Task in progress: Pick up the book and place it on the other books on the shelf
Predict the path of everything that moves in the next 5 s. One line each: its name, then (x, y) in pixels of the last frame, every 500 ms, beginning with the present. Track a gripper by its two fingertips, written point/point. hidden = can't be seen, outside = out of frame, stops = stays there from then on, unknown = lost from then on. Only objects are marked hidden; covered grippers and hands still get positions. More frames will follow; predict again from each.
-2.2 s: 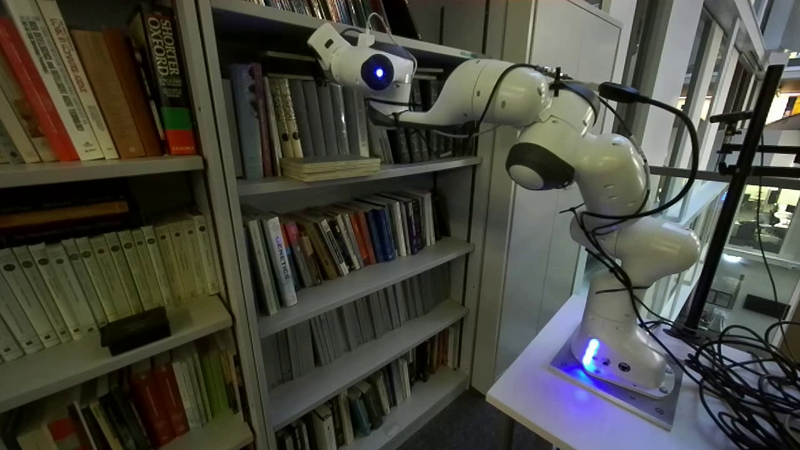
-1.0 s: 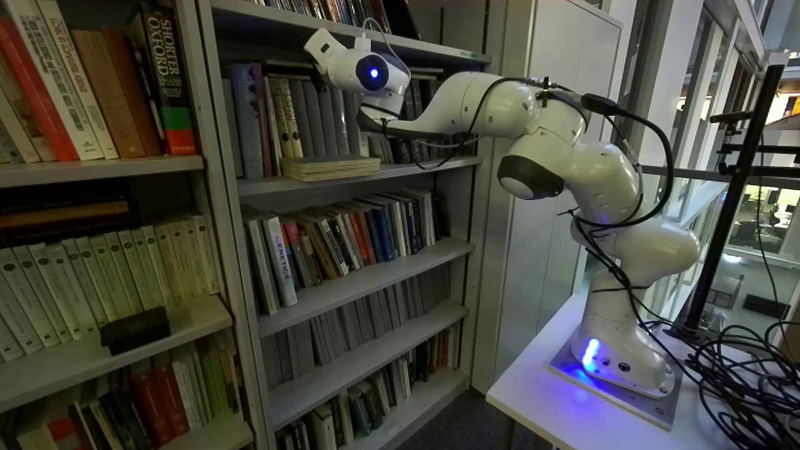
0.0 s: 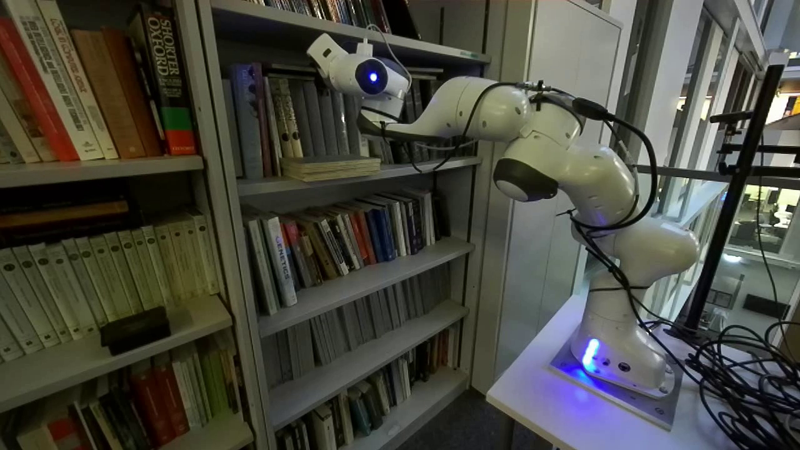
gripper: (311, 66)/(311, 71) (312, 54)/(312, 71) (311, 50)/(312, 72) (310, 62)/(310, 66) (311, 59)/(311, 73) (313, 61)/(314, 71) (316, 61)/(317, 73) (317, 66)/(317, 70) (314, 68)/(314, 72) (309, 69)/(309, 73) (307, 64)/(307, 68)

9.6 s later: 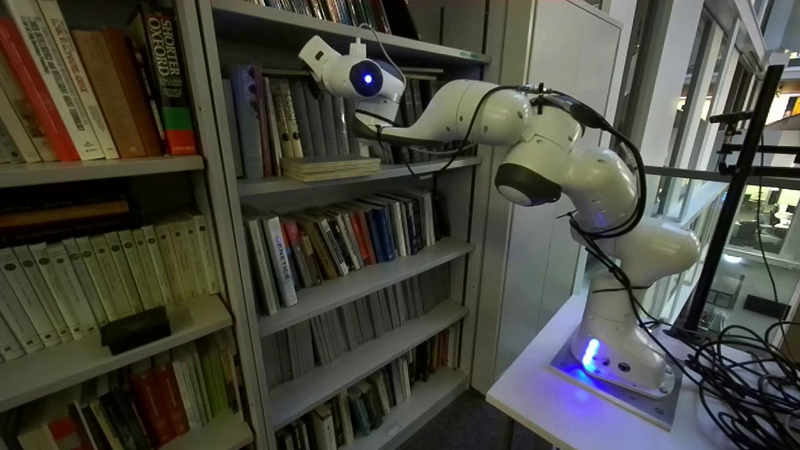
gripper: (304, 69)/(304, 74) (303, 60)/(304, 76) (302, 50)/(304, 84) (298, 49)/(300, 80) (300, 45)/(302, 74) (306, 50)/(307, 75) (313, 62)/(314, 77) (316, 72)/(316, 72) (316, 72)/(316, 72) (313, 69)/(313, 70) (310, 70)/(310, 70)

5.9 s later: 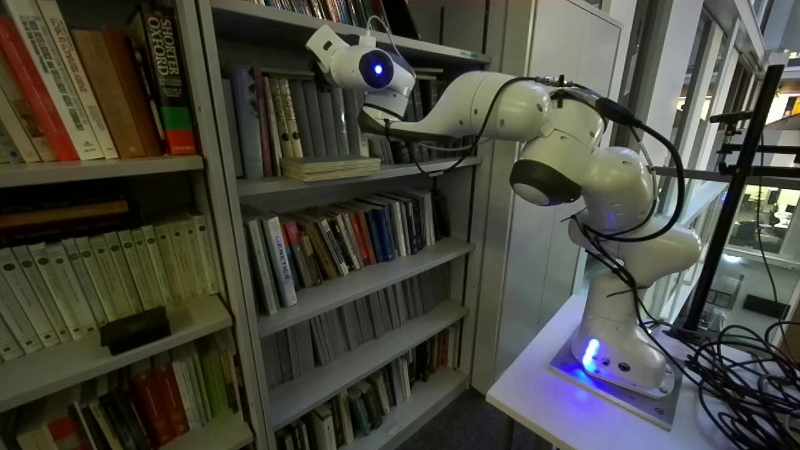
gripper: (311, 65)/(311, 65) (310, 68)/(310, 68) (310, 75)/(310, 75) (312, 73)/(312, 74) (313, 74)/(313, 75) (312, 75)/(312, 75) (305, 77)/(305, 77) (303, 77)/(303, 77) (303, 85)/(303, 86) (329, 109)/(329, 109) (377, 129)/(377, 130)

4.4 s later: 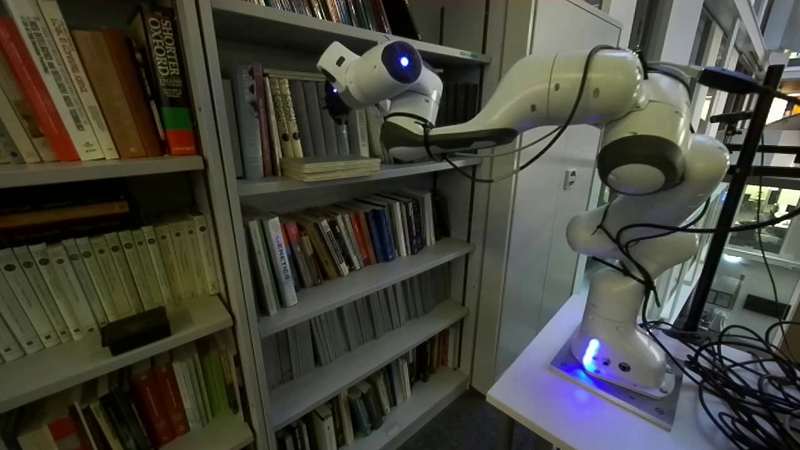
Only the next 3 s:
gripper: (323, 103)/(323, 103) (362, 127)/(363, 127) (428, 134)/(428, 134) (426, 159)/(428, 160) (403, 153)/(424, 160) (393, 130)/(426, 144) (393, 134)/(425, 147)

